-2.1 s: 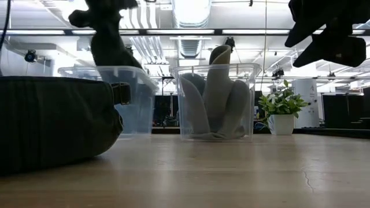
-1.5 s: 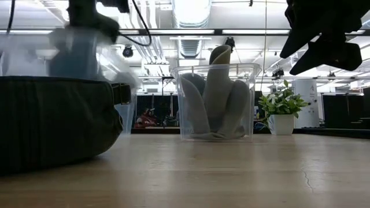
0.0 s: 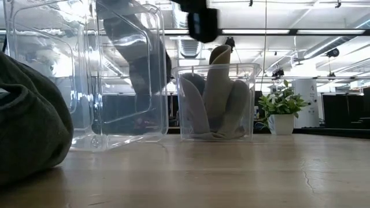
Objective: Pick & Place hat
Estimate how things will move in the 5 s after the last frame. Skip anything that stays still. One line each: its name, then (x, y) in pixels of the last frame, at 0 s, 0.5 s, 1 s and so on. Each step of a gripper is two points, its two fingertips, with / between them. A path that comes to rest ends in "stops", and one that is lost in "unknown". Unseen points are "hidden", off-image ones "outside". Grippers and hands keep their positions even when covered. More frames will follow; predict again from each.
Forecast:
dark green cap with buckle: (28, 121) (28, 121) (28, 121) (28, 121) (28, 121) (28, 121) (29, 128) (34, 131) (36, 120) (32, 120) (32, 120)
dark baseball cap: (136, 60) (133, 66) (129, 72) (125, 77) (119, 57) (99, 47) (100, 64) (96, 86) (112, 96) (124, 99) (123, 99)
clear plastic bin: (88, 73) (87, 72) (86, 72) (86, 72) (92, 73) (87, 69) (81, 74) (79, 83) (102, 94) (130, 102) (130, 102)
robot's left gripper: (127, 24)/(127, 23) (121, 30)/(121, 30) (113, 31)/(113, 30) (104, 6)/(104, 5) outside (87, 4)/(87, 3) (90, 27)/(90, 26) (82, 65)/(82, 65) (119, 73)/(120, 73) (115, 66)/(120, 62) outside
robot's right gripper: outside outside outside/(16, 4) (84, 73)/(104, 92) (110, 106)/(128, 118) (148, 126)/(169, 132) (177, 149)/(199, 150) (230, 120)/(251, 120) (229, 113)/(248, 112) (228, 106)/(245, 105) (213, 98)/(229, 98)

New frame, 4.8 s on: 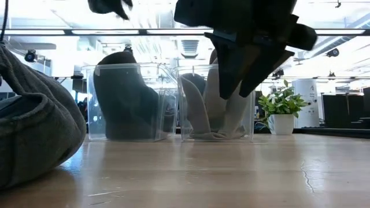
dark green cap with buckle: (32, 120) (32, 120) (32, 120) (32, 120) (57, 114) (81, 107) (121, 11) (125, 3) (133, 1) (135, 1) (135, 17)
robot's left gripper: (127, 21)/(130, 10) outside (10, 71)/outside outside outside outside outside outside outside outside outside
robot's right gripper: (225, 98)/(241, 97) (176, 92)/(193, 96) (171, 92)/(188, 96) (172, 93)/(189, 97) (172, 93)/(190, 98) (174, 92)/(191, 97) (219, 8)/(232, 16) outside outside outside (217, 4)/(225, 11)

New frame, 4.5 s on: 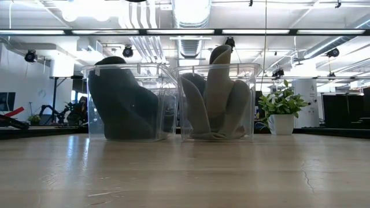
dark green cap with buckle: (135, 1) (135, 17) (136, 34) (136, 51) (133, 83) (130, 92) (127, 94) stops
robot's left gripper: outside outside (121, 25)/(120, 25) (110, 17)/(110, 17) (115, 36)/(115, 36) (119, 38)/(115, 41) (120, 21)/(113, 31) outside/(118, 8) outside outside outside
robot's right gripper: outside (217, 4)/(225, 11) outside outside (193, 1)/(200, 5) (193, 11)/(200, 15) (193, 11)/(200, 15) (193, 11)/(200, 15) outside outside outside

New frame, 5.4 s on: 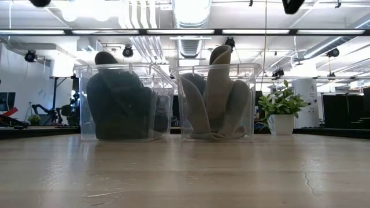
robot's left gripper: outside outside (70, 21)/(69, 11) (69, 17)/(67, 8) (64, 12)/(55, 1) stops
robot's right gripper: outside outside outside/(287, 13) (295, 8)/(286, 23) (299, 21)/(289, 34) (297, 26)/(287, 39) (296, 23)/(287, 36) (316, 17)/(301, 27) (316, 27)/(302, 36) stops

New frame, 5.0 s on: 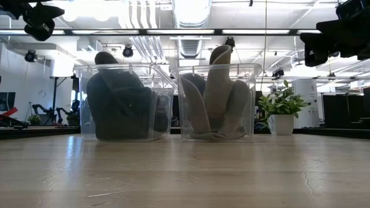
robot's left gripper: (65, 14)/(57, 2) (68, 15)/(60, 5) (72, 20)/(66, 10) (79, 38)/(72, 32) (88, 57)/(81, 55) (89, 62)/(82, 61) (92, 51)/(85, 50) stops

